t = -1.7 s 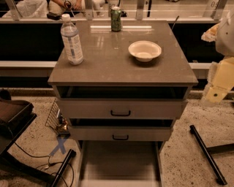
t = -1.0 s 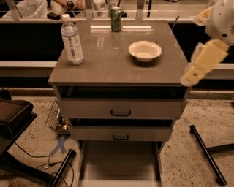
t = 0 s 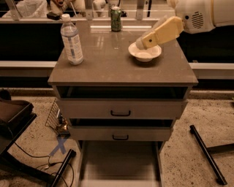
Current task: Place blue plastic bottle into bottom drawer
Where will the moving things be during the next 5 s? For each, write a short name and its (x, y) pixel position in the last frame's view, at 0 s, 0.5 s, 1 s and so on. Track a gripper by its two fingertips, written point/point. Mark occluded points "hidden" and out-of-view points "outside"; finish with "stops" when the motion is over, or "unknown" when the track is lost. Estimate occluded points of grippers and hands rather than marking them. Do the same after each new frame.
clear plastic bottle with blue label: (72, 41) (72, 41) (72, 41) (72, 41) (72, 41) (71, 41) (69, 40) (67, 39) (65, 36) (66, 27) (61, 30)
robot gripper with yellow fingers: (139, 46)/(138, 41) (110, 46)/(111, 42) (82, 47)/(85, 42) (63, 47)/(67, 42) (61, 47)/(67, 42) (56, 45)/(67, 36) (55, 41)/(66, 33) (54, 40)/(64, 33) (53, 37)/(62, 30) (53, 28)/(63, 21) (44, 31)/(57, 22)

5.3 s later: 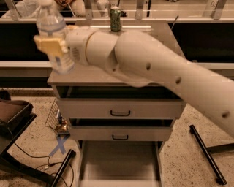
clear plastic bottle with blue label: (55, 38) (58, 76) (83, 110) (90, 120) (99, 131) (107, 144) (110, 151) (113, 154) (116, 157) (119, 155) (121, 154)
robot gripper with yellow fingers: (35, 38)/(50, 29) (38, 78)/(54, 66) (66, 110)/(81, 98) (76, 121)/(89, 109) (87, 135)/(97, 121) (98, 146)/(106, 134) (101, 152)/(110, 141) (104, 156)/(112, 144) (107, 159)/(115, 148) (112, 158)/(119, 146) (114, 157)/(120, 145)

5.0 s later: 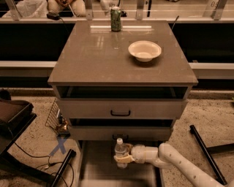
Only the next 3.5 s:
clear plastic bottle with blue label: (121, 154) (117, 159) (113, 165) (111, 169) (110, 172) (110, 174) stops
robot gripper with yellow fingers: (114, 157)/(120, 145) (111, 163)/(116, 150) (108, 170)/(112, 157) (106, 174)/(110, 161) (105, 178)/(108, 164) (105, 178)/(108, 165) (104, 179)/(107, 165) (103, 180)/(106, 164)

